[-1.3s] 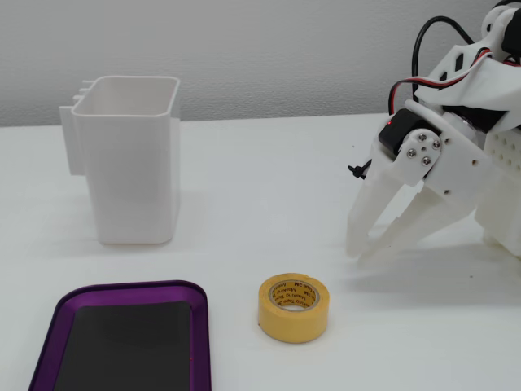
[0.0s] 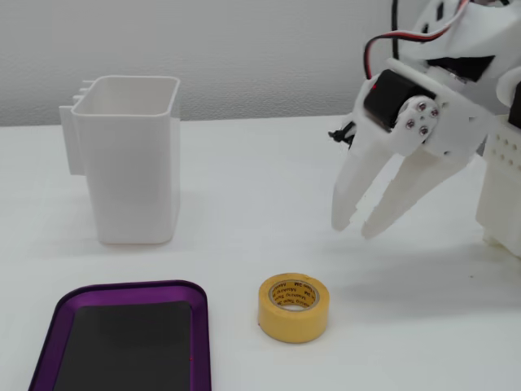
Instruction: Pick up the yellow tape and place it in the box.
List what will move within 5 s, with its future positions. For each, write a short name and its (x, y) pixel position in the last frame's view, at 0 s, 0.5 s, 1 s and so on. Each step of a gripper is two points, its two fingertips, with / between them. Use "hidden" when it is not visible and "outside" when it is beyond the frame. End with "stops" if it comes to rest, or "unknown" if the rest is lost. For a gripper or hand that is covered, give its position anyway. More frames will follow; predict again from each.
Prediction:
yellow tape roll: (293, 308) (293, 308) (293, 308) (300, 300) (270, 295) (211, 294) (151, 294) (122, 310) (112, 338) (110, 343) (110, 343)
white robot gripper: (338, 228)/(366, 236) (308, 278)/(347, 274) (290, 301)/(335, 296) (304, 297)/(336, 298) (281, 293)/(305, 298) (223, 292)/(249, 300) (166, 292)/(193, 302) (152, 230)/(187, 243) (166, 128)/(216, 144) (279, 132)/(322, 151) (322, 208)/(355, 226)

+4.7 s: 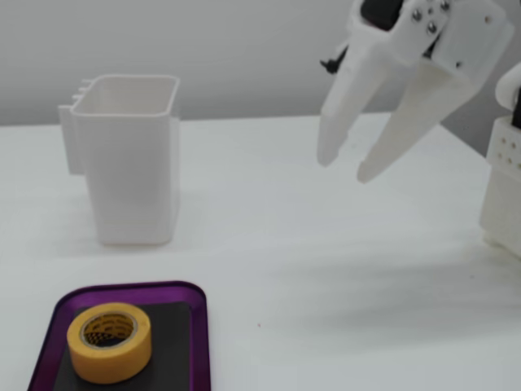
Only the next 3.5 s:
white robot gripper: (325, 163)/(362, 179) (321, 239)/(350, 257) (353, 261)/(379, 275) (360, 264)/(380, 276) (366, 268)/(380, 276) (370, 270)/(380, 276) stops

